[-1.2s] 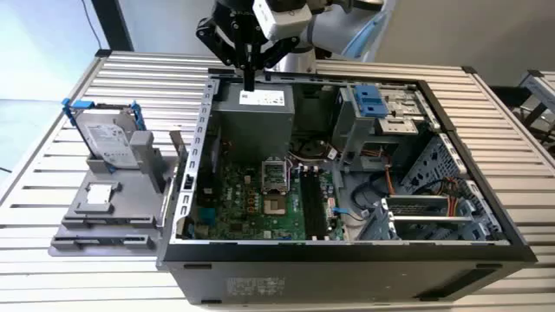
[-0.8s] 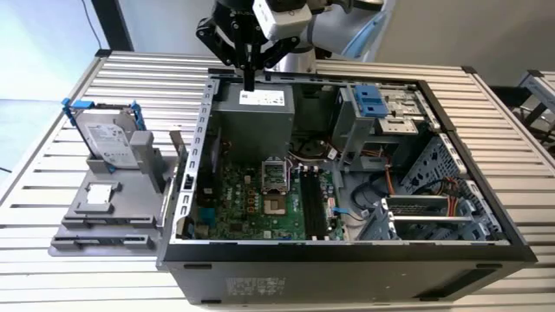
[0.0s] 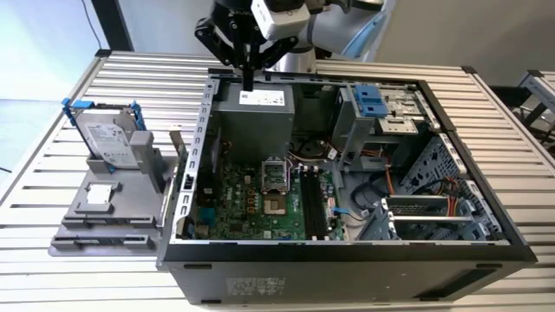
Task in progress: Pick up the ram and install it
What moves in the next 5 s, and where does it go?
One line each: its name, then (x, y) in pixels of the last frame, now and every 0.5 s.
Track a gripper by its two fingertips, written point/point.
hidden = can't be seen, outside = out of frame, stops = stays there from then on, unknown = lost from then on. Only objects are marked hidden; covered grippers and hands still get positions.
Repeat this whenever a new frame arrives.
gripper: (249, 87)/(249, 87) (245, 87)/(245, 87) (239, 86)/(239, 86) (232, 86)/(232, 86) (228, 86)/(228, 86) (222, 86)/(222, 86) (215, 86)/(215, 86) (209, 85)/(209, 85) (204, 85)/(204, 85) (198, 85)/(198, 85) (190, 85)/(190, 85)

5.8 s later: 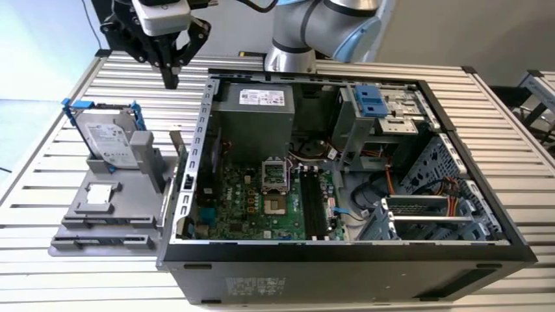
gripper: (173, 84)/(173, 84) (168, 84)/(168, 84) (160, 84)/(160, 84) (154, 83)/(154, 83) (145, 83)/(145, 83) (131, 83)/(131, 83) (121, 82)/(121, 82) (114, 82)/(114, 82) (107, 82)/(107, 82) (98, 82)/(98, 82) (95, 81)/(95, 81)

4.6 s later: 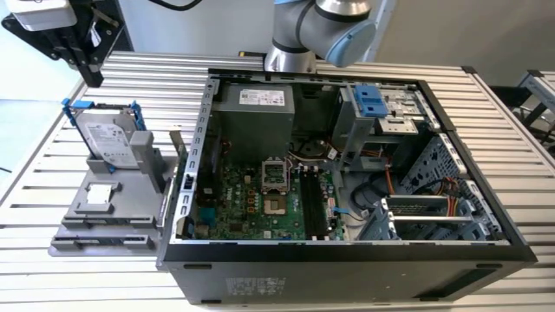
gripper: (97, 82)/(97, 82) (95, 82)/(95, 82) (91, 87)/(91, 87) (83, 93)/(83, 93) (78, 98)/(78, 98) (73, 107)/(73, 107) (68, 117)/(68, 117) (62, 128)/(62, 128) (57, 137)/(57, 137) (55, 142)/(55, 142) (52, 146)/(52, 146)

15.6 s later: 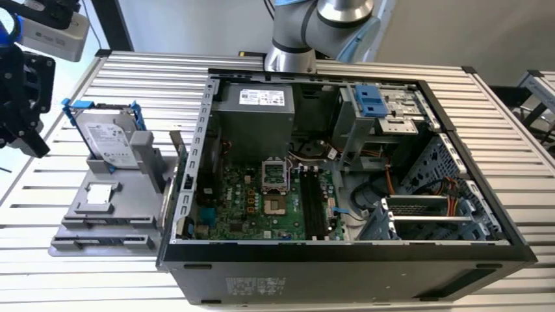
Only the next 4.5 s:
gripper: (38, 150)/(38, 150) (38, 151)/(38, 151) (42, 151)/(42, 151) (47, 152)/(47, 152) (47, 152)/(47, 152) (47, 152)/(47, 152) (46, 153)/(46, 153) (46, 153)/(46, 153) (46, 153)/(46, 153) (54, 119)/(22, 177)

